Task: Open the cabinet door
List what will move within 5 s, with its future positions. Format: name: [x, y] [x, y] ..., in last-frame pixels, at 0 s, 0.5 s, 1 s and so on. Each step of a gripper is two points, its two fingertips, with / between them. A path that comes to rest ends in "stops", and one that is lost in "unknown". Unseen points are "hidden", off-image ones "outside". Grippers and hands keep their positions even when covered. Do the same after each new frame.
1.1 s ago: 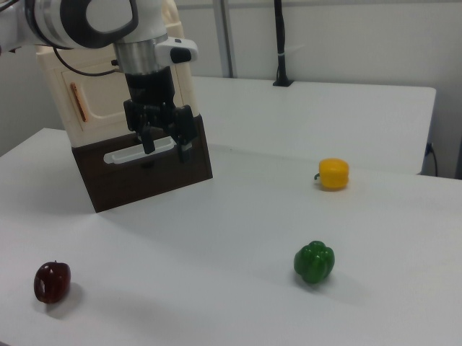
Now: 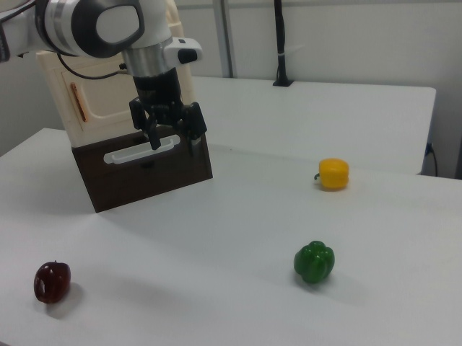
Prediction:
cream cabinet door with orange handle: [125, 89] [125, 89] [125, 89] [124, 89] [123, 89] [121, 89] [121, 89] [125, 93] [132, 98] [138, 100] [145, 102]
gripper: [195, 154]/[160, 148] [170, 135]/[133, 137] [132, 120]/[100, 124] [111, 104]/[79, 110] [88, 110]/[73, 113] [83, 110]/[76, 111] [82, 110]/[76, 111] [87, 118]/[80, 119] [106, 129]/[102, 130] [148, 141]/[118, 140] [177, 154]/[139, 147]

